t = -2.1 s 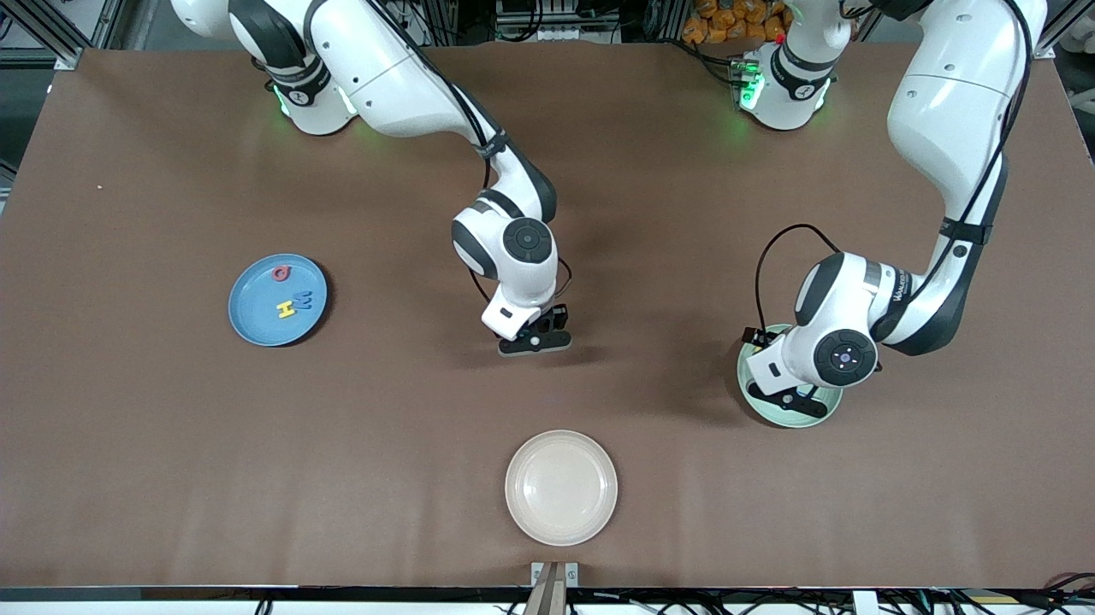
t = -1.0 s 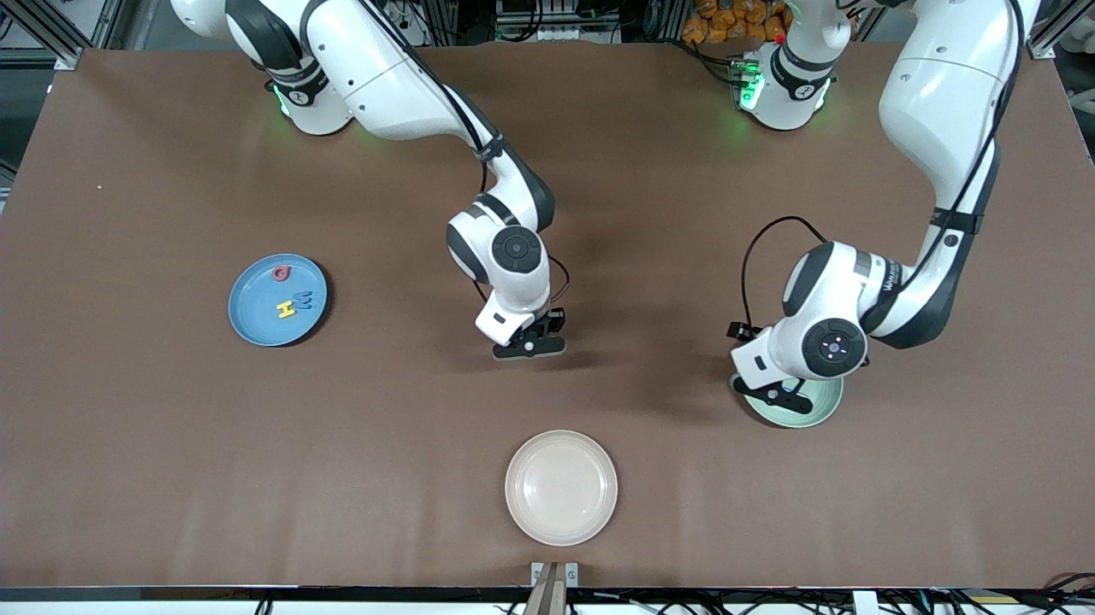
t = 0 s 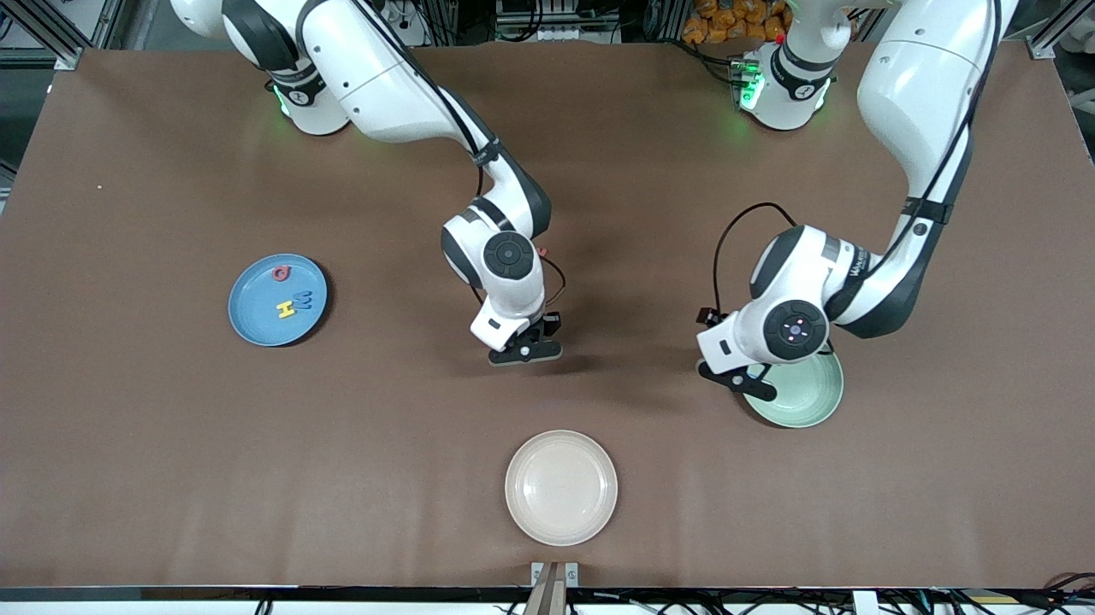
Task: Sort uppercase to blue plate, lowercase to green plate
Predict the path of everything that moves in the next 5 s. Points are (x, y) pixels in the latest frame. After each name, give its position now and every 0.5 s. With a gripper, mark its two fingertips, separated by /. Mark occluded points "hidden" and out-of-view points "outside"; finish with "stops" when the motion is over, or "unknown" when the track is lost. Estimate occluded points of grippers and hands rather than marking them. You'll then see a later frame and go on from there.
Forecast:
robot's left gripper: (711, 324)/(758, 341) (653, 293)/(700, 306) (593, 257)/(639, 269) (544, 237)/(586, 250) (538, 221)/(561, 255) (544, 229)/(548, 270) (538, 236)/(539, 270) stops
robot's right gripper: (516, 343)/(535, 340) (495, 349)/(514, 346) (432, 362)/(451, 354) (330, 358)/(349, 348) (273, 306)/(289, 295) (281, 283)/(296, 273) (281, 279)/(308, 264) (269, 286)/(305, 265) (234, 303)/(275, 283) (177, 316)/(227, 299) (95, 287)/(158, 271)

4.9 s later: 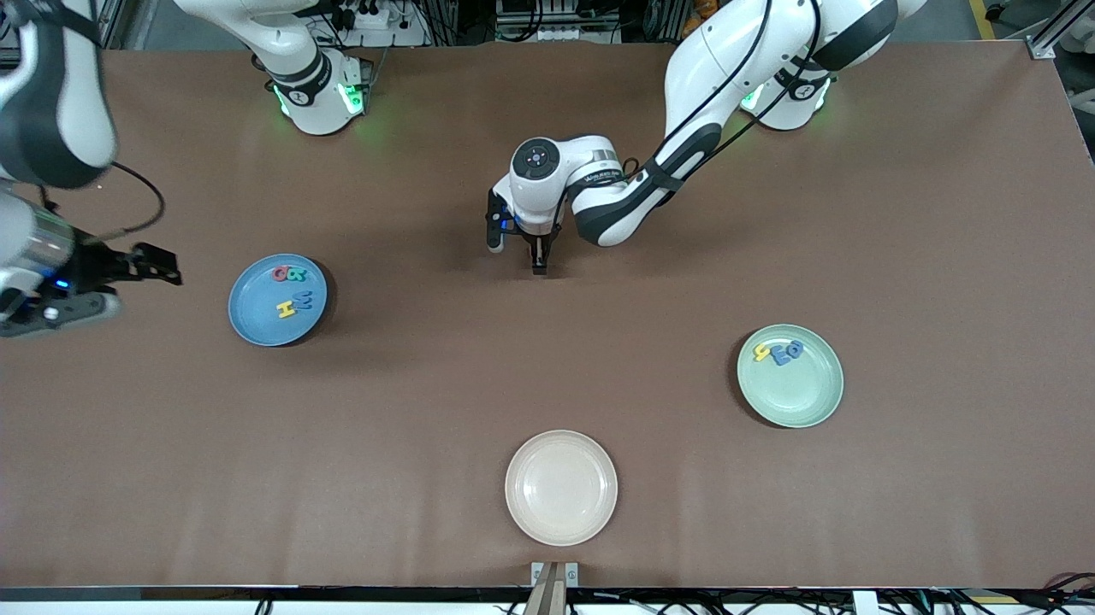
robot's left gripper: (539, 241)/(539, 267) (538, 250)/(538, 262) (605, 280)/(611, 293) (723, 312)/(733, 324) (796, 329)/(807, 340) (806, 347)/(832, 371) (827, 343)/(871, 382) (883, 292)/(945, 325) (893, 250)/(966, 261) (876, 227)/(946, 220) (885, 203)/(957, 197)
robot's right gripper: (118, 295)/(177, 279) (72, 283)/(141, 266) (66, 275)/(138, 258) (57, 273)/(129, 258) (46, 262)/(119, 246) stops

